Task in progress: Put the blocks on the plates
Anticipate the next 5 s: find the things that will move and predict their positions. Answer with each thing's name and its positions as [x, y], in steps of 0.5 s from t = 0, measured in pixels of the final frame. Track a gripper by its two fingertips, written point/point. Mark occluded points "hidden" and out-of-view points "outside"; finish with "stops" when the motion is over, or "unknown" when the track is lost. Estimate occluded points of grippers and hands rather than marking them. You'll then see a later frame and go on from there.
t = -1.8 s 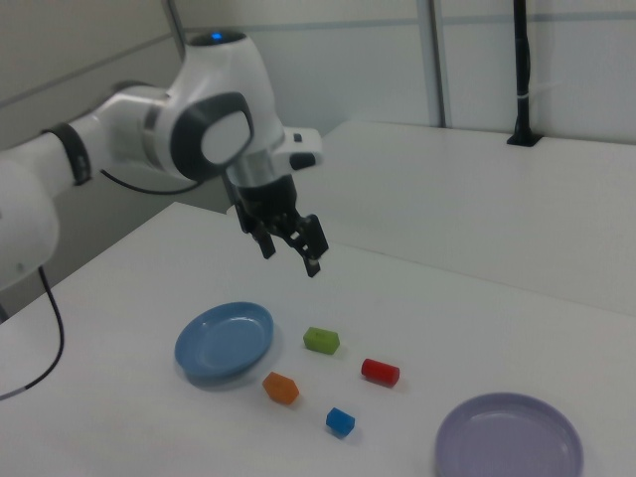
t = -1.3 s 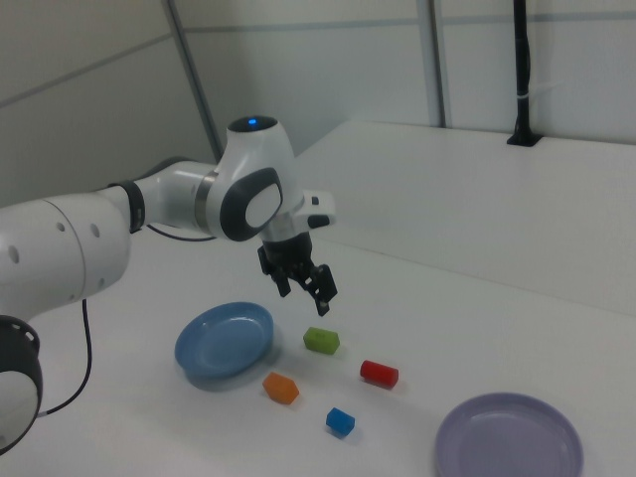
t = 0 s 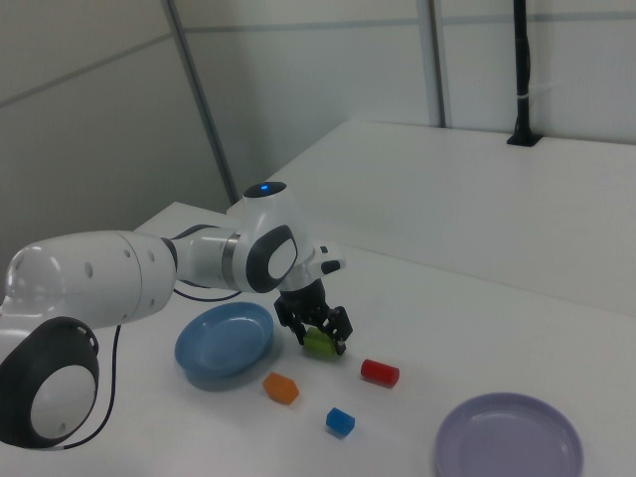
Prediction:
green block: [320, 342] [273, 326] [227, 310] [226, 326] [230, 335] [232, 340] stops
orange block: [280, 388] [280, 388] [280, 388] [280, 388] [280, 388] [280, 388] [276, 382] [266, 367] [255, 352] [199, 350] [192, 352]
gripper: [342, 352]/[305, 343] [335, 337]/[310, 329] [247, 306]/[222, 301] [243, 336]/[220, 334] [255, 333]/[222, 330] [298, 335]/[261, 330] [302, 382]/[261, 378] [299, 395]/[266, 392] [289, 372]/[266, 370] [207, 353]/[185, 352] [213, 348]/[193, 346]

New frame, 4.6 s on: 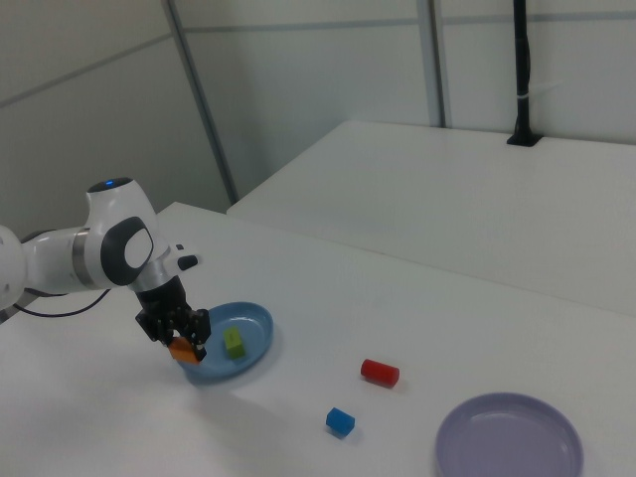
orange block: [185, 350] [194, 353] [201, 355] [201, 355] [201, 355] [201, 355] hidden hidden hidden hidden hidden
red cylinder block: [380, 374] [380, 374] [380, 374] [380, 374] [380, 374] [380, 374] [420, 393] [468, 415] [512, 436] [512, 441] [512, 446]
gripper: [202, 357]/[180, 356] [213, 346]/[193, 344] [233, 338]/[197, 333] [348, 350]/[305, 345] [400, 385]/[354, 375] [406, 387]/[364, 374] [418, 376]/[388, 365] [533, 438]/[491, 421] [536, 456]/[494, 437] [524, 458]/[467, 431] [414, 418]/[370, 392]

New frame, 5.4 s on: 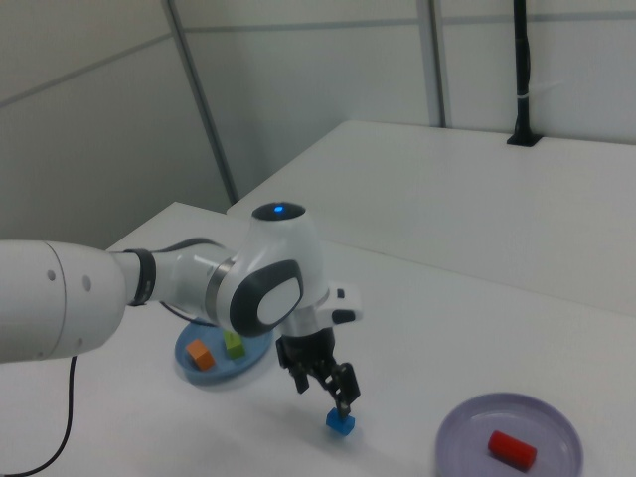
blue cube: [340, 421] [335, 416] [392, 423] [448, 429] [481, 435] [482, 442] stops
gripper: [346, 414]/[307, 391] [352, 427]/[328, 411] [351, 423]/[336, 413] [464, 402]/[446, 389] [505, 452]/[485, 438] [514, 454]/[474, 427] [467, 408]/[424, 380] [339, 325]/[305, 308] [288, 276]/[253, 263] [290, 272]/[252, 261] [283, 275]/[240, 259]

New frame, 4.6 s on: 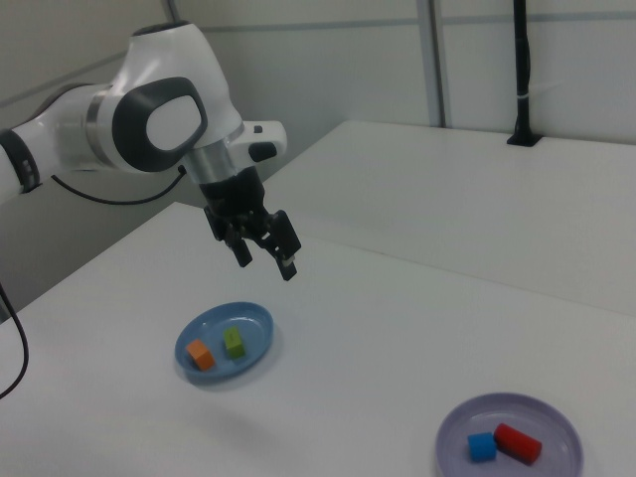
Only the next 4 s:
gripper: [290, 275]/[250, 264] [281, 275]/[239, 258] [295, 271]/[253, 258] [294, 267]/[253, 253] [294, 267]/[253, 253] [297, 272]/[256, 258] [299, 274]/[258, 260] stops

